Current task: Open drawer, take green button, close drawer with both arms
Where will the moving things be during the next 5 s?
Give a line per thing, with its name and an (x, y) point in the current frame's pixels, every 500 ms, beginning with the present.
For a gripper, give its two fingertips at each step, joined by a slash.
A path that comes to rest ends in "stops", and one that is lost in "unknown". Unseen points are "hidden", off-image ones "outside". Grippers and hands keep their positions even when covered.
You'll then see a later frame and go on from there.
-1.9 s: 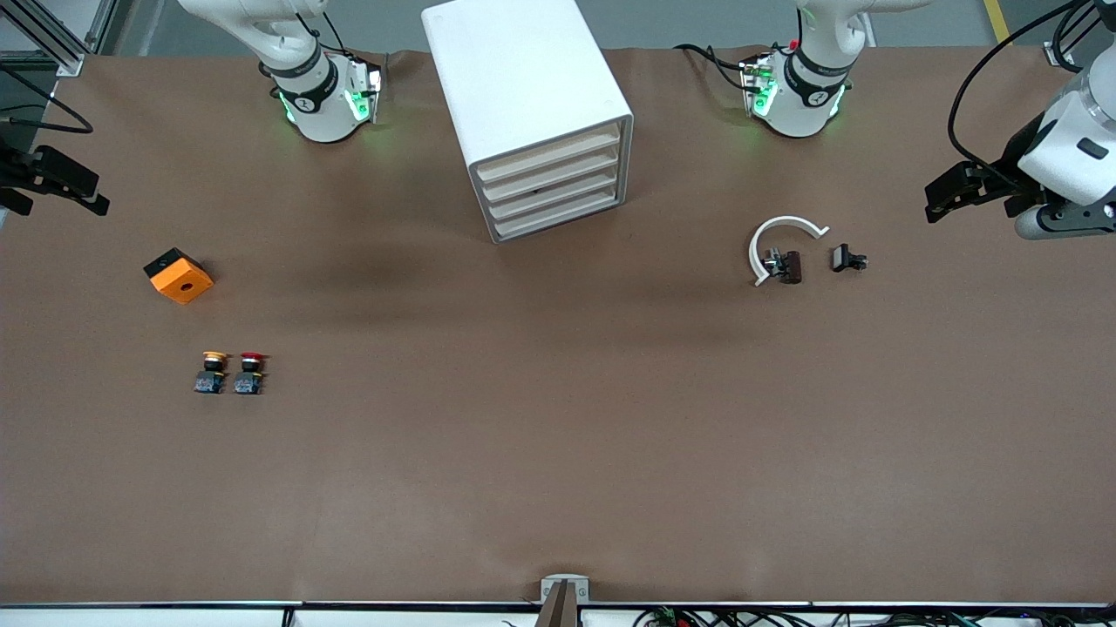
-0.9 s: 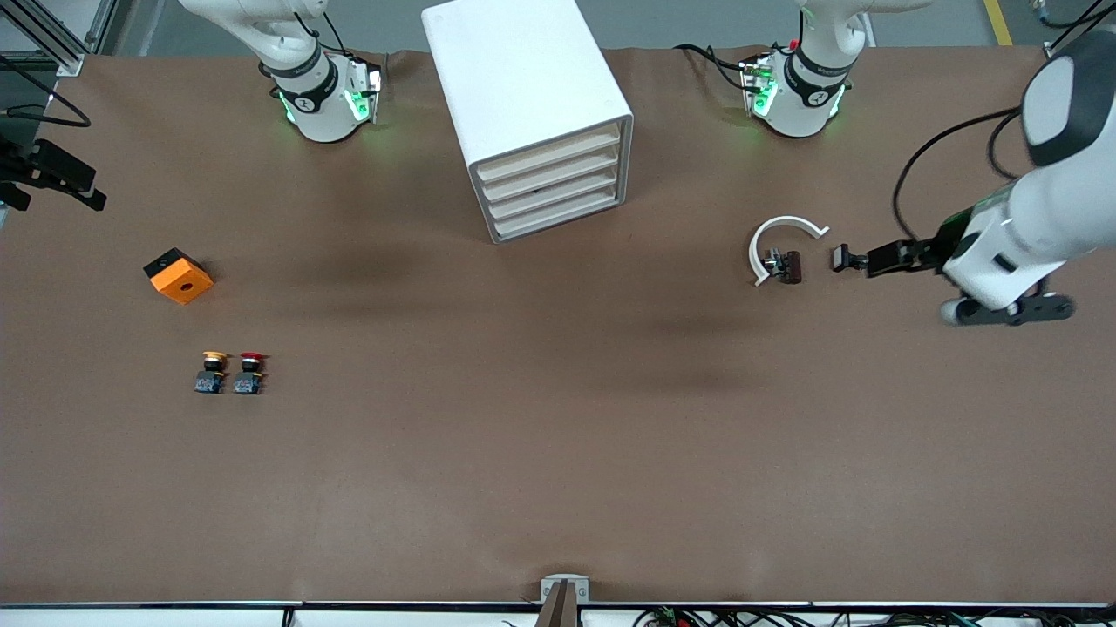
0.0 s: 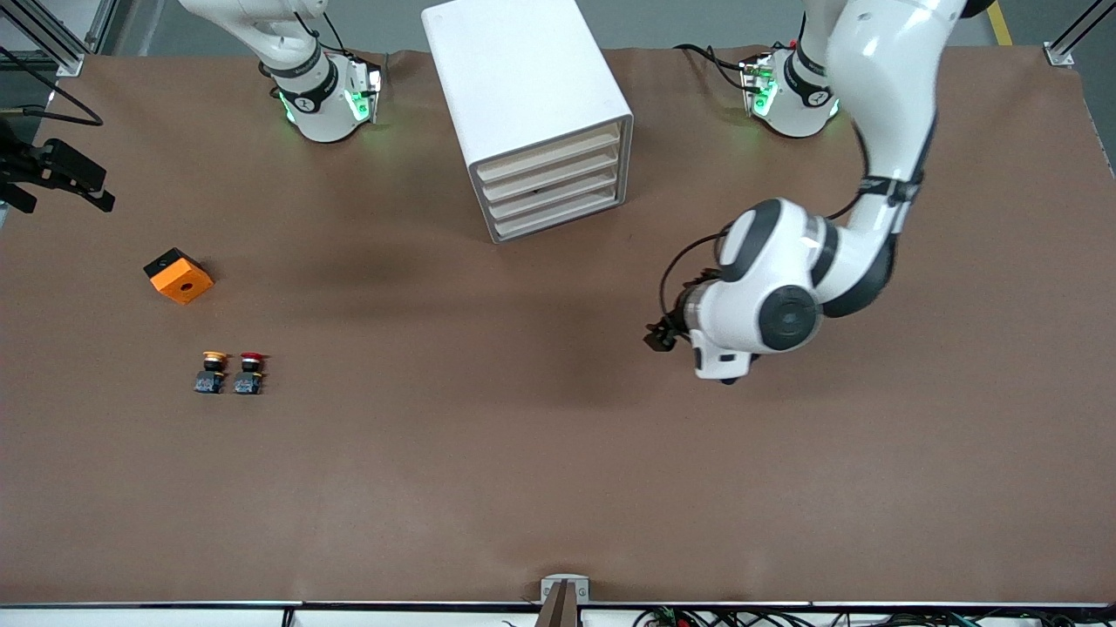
robot's left gripper: (653, 328)/(686, 289) (588, 312)/(603, 267) (570, 275)/(572, 231) (558, 248)/(554, 210) (556, 228)/(552, 193) (556, 213)/(554, 184) (556, 209)/(554, 184) (556, 207)/(554, 184) (554, 202)/(552, 183) (553, 194)/(552, 189) (559, 207)/(559, 202)
robot's right gripper: (36, 206)/(109, 205) (39, 204)/(113, 202) (38, 202)/(112, 199) (36, 199)/(111, 196) (37, 199)/(112, 196) (37, 199)/(112, 196) (34, 198)/(110, 195) (35, 197)/(110, 195) (44, 196)/(118, 196) (71, 215)/(142, 215) (142, 268)/(207, 264)

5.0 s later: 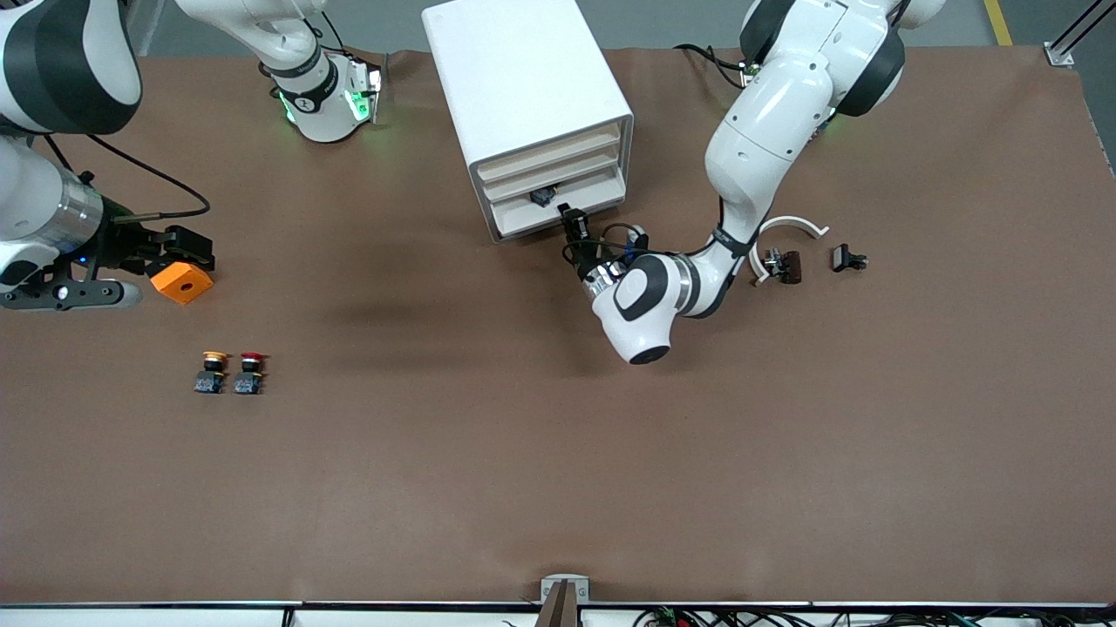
white drawer: (546, 169) (554, 190) (563, 214) stops
green button: (546, 192) (559, 209) (567, 233) stops
robot's left gripper: (560, 209)/(560, 204) (571, 234)/(571, 229) (582, 261)/(581, 255) (592, 288)/(590, 262) (626, 340)/(626, 297) (712, 383)/(719, 326) (805, 371)/(826, 315) (882, 324)/(932, 283) (908, 287)/(968, 257) (888, 274)/(951, 249) (888, 262)/(954, 238)
robot's right gripper: (144, 267)/(209, 264) (249, 231)/(308, 246) (378, 198)/(432, 219) (468, 197)/(516, 222) (519, 201)/(561, 229) (533, 214)/(575, 238) (542, 230)/(584, 251) (541, 242)/(582, 261) (539, 238)/(579, 259) (542, 235)/(577, 255) (551, 239)/(568, 250)

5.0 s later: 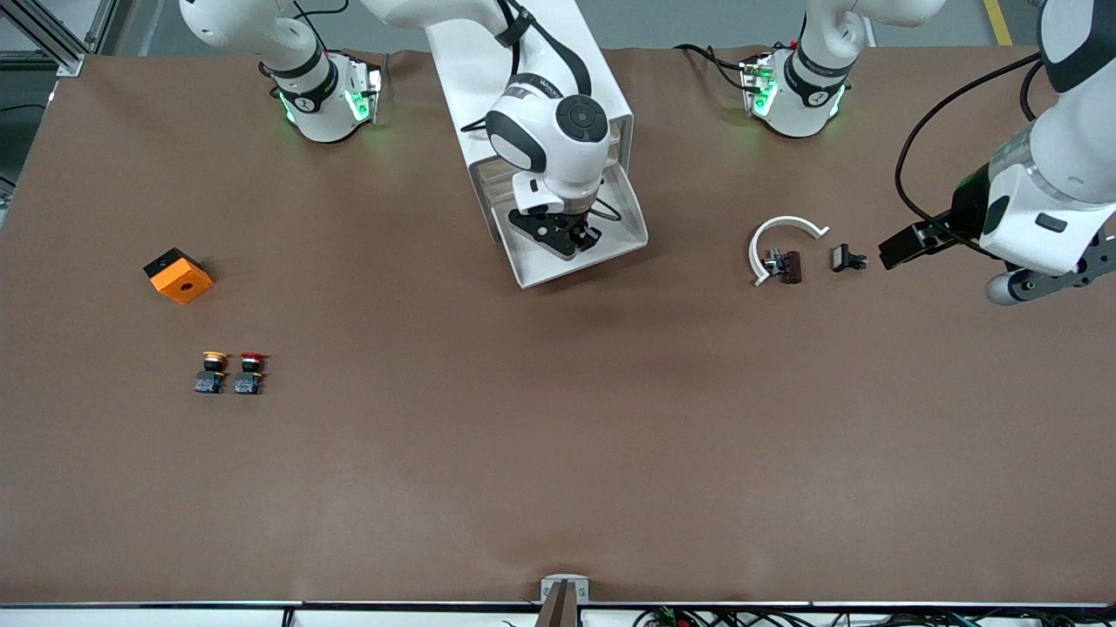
white drawer: (563, 214) (563, 214) (563, 214) (563, 214) (563, 214) (563, 214) (563, 214) (558, 205) (550, 182) (543, 162) (541, 153)
green button: (567, 235) (525, 245) (469, 257) (366, 285) (333, 330) (304, 362) (286, 369) stops
robot's left gripper: (887, 262)/(952, 238) (889, 260)/(954, 236) (879, 260)/(941, 239) (793, 283)/(856, 271) (670, 322)/(725, 321) (605, 318)/(652, 318) (575, 299)/(621, 298) (552, 276)/(596, 273) (539, 243)/(582, 241) (528, 221)/(570, 217) (521, 218)/(565, 214)
robot's right gripper: (551, 239)/(568, 250) (549, 240)/(566, 253) (449, 260)/(472, 271) (346, 298)/(371, 306) (302, 364)/(325, 367) (294, 375)/(315, 376) (269, 384)/(290, 384) stops

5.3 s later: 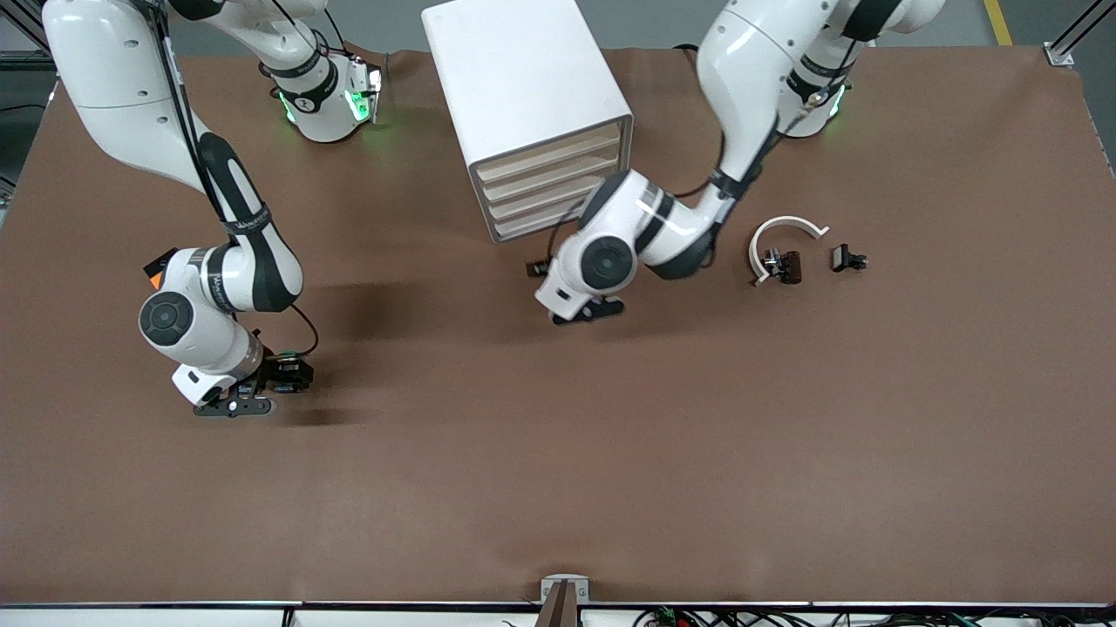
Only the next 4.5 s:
robot's left gripper: (541, 267)/(586, 259) (624, 351)/(674, 339) (739, 365)/(795, 344) (818, 327)/(881, 306) (894, 261)/(967, 245) (903, 244)/(975, 232) (908, 210)/(981, 202) (905, 206)/(978, 202) (923, 206)/(998, 202) (929, 210)/(1004, 205)
robot's right gripper: (262, 384)/(302, 383) (226, 379)/(277, 377) (164, 363)/(221, 360) (106, 355)/(172, 352) (51, 298)/(123, 296) outside/(73, 221) (38, 208)/(110, 201) (57, 198)/(130, 190) (48, 197)/(120, 190) (44, 198)/(117, 192)

